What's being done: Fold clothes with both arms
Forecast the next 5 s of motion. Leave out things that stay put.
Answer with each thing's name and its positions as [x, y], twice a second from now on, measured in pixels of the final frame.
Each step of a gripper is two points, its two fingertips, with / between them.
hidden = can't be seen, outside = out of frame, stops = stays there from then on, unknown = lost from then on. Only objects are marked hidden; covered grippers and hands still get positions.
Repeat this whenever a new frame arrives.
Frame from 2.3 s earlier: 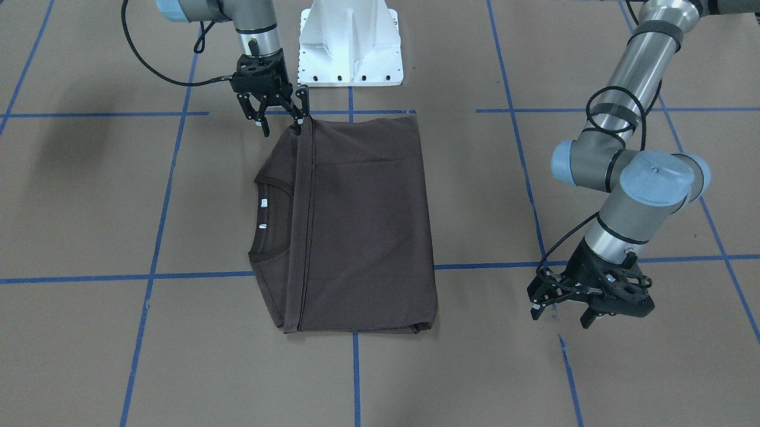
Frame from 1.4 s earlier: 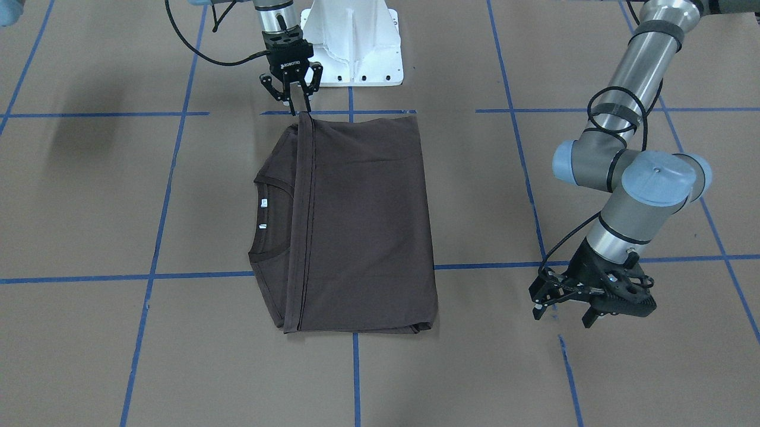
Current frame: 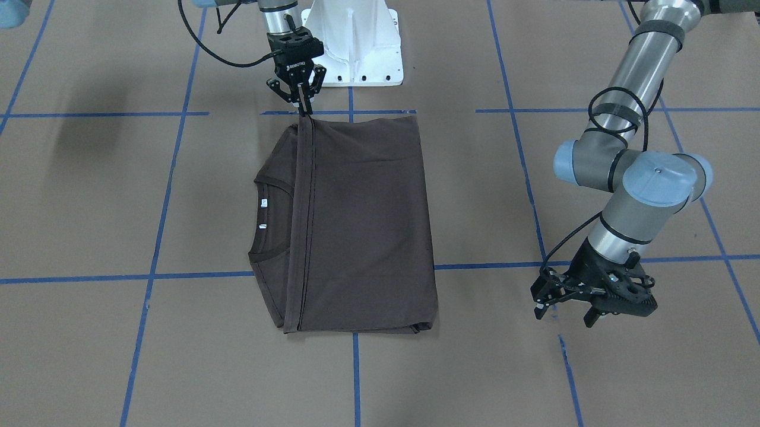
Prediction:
robot's left gripper: [583, 323]/[538, 316] [583, 323]/[538, 315] [582, 323]/[537, 315] [583, 323]/[537, 315] [582, 323]/[537, 315] [575, 310]/[530, 302] [504, 204]/[468, 192] [440, 147]/[418, 143] [415, 133]/[399, 132] [412, 123]/[396, 123] [408, 117]/[392, 117]
robot's right gripper: [311, 114]/[303, 117] [307, 116]/[307, 116] [294, 122]/[294, 122] [282, 122]/[282, 122] [283, 120]/[282, 120] [309, 99]/[280, 106] [304, 107]/[268, 117] [296, 117]/[260, 126] [294, 120]/[258, 128] stops

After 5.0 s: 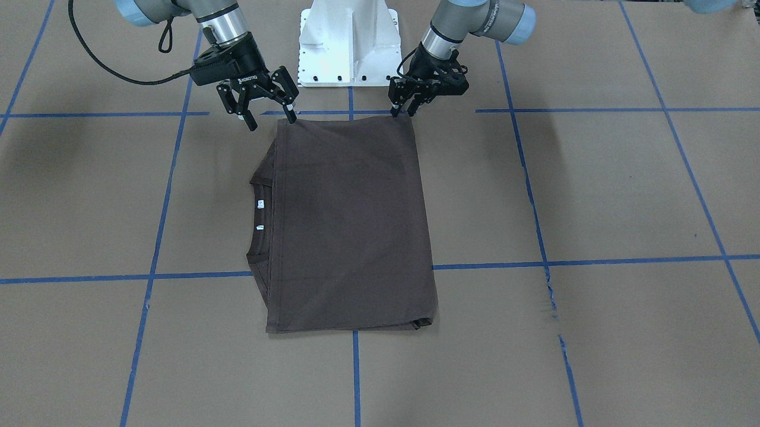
dark brown T-shirt: [342, 225] [342, 225] [342, 225] [342, 225] [342, 225] [342, 225] [342, 225] [342, 225] [342, 226] [343, 226] [344, 203]
robot's left gripper: [408, 116]/[392, 117] [406, 116]/[393, 117] [407, 117]/[394, 118] [401, 118]/[399, 118] [396, 116]/[395, 116] [393, 115]/[392, 115] [392, 115]/[391, 115] [391, 114]/[391, 114] [391, 114]/[390, 114] [390, 113]/[390, 113] [389, 94]/[388, 94]
robot's right gripper: [293, 123]/[257, 130] [293, 123]/[257, 130] [293, 122]/[257, 130] [293, 124]/[257, 131] [300, 135]/[265, 134] [292, 146]/[260, 140] [294, 143]/[266, 137] [297, 138]/[274, 134] [295, 139]/[277, 136] [288, 138]/[287, 138] [291, 130]/[290, 130]

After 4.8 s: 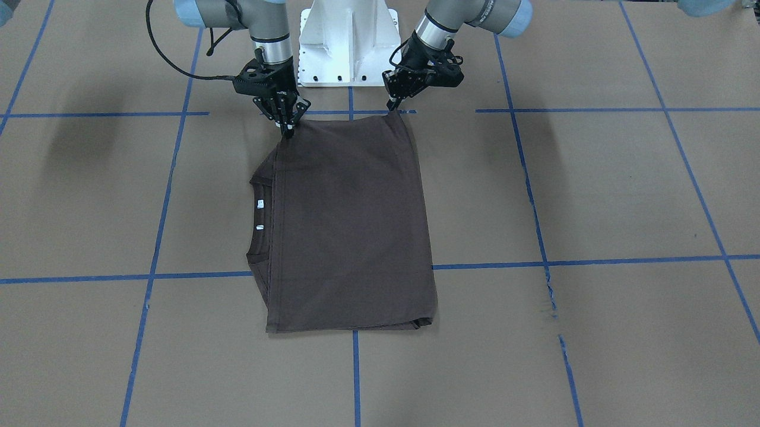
dark brown T-shirt: [343, 227] [345, 175] [348, 165] [353, 179] [353, 195] [352, 201] stops
robot's left gripper: [390, 110]/[389, 110] [394, 58]/[393, 58] [407, 37]/[406, 37] [412, 98]/[411, 98] [427, 156]/[427, 156] [432, 199]/[432, 199] [432, 209]/[430, 209] [455, 212]/[421, 212] [473, 215]/[430, 213] stops
robot's right gripper: [289, 137]/[288, 137] [284, 99]/[283, 99] [285, 78]/[283, 77] [293, 141]/[292, 141] [297, 198]/[296, 197] [296, 222]/[294, 222] [294, 226]/[292, 225] [322, 223]/[293, 217] [358, 199]/[316, 198] [360, 205]/[320, 206] [354, 224]/[313, 223]

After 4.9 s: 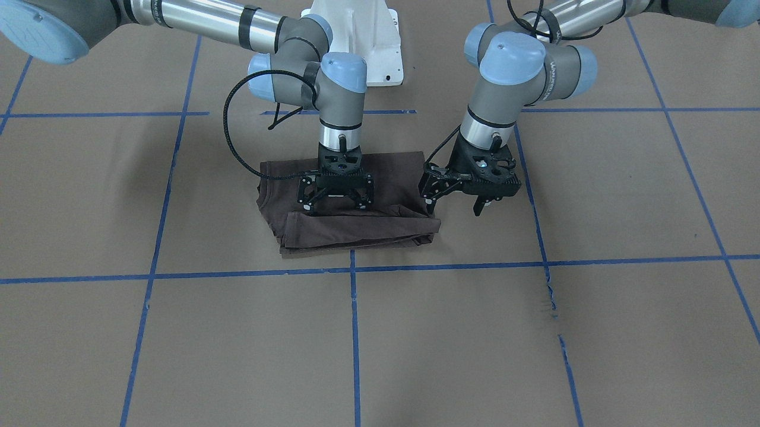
robot's left gripper: [473, 214]/[430, 212] [473, 214]/[430, 212] [470, 214]/[427, 212] [442, 221]/[401, 223] [441, 233]/[401, 237] [467, 256]/[427, 263] [482, 270]/[441, 275] [495, 246]/[451, 244] [599, 191]/[549, 183] outside/[708, 146] outside/[755, 143]
robot's right gripper: [355, 218]/[314, 218] [342, 262]/[298, 259] [323, 291]/[275, 287] [324, 286]/[274, 284] [322, 286]/[271, 284] [317, 286]/[267, 284] [315, 283]/[264, 281] [272, 265]/[220, 268] [99, 221]/[36, 233] outside outside

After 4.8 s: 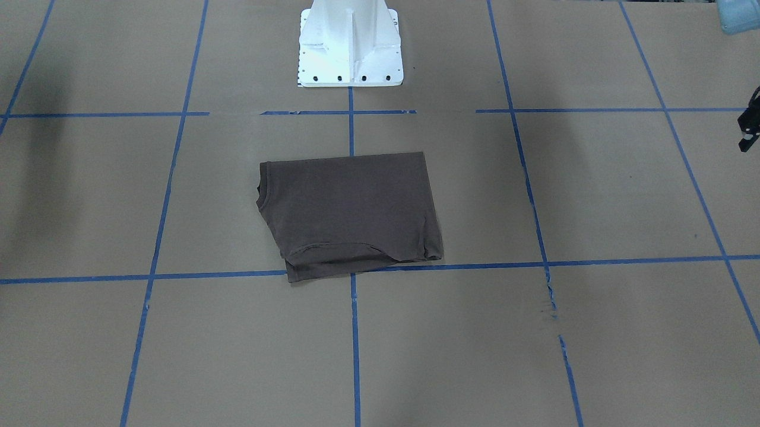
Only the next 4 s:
robot's left gripper: outside/[739, 148] outside/[755, 122] outside outside outside outside stops

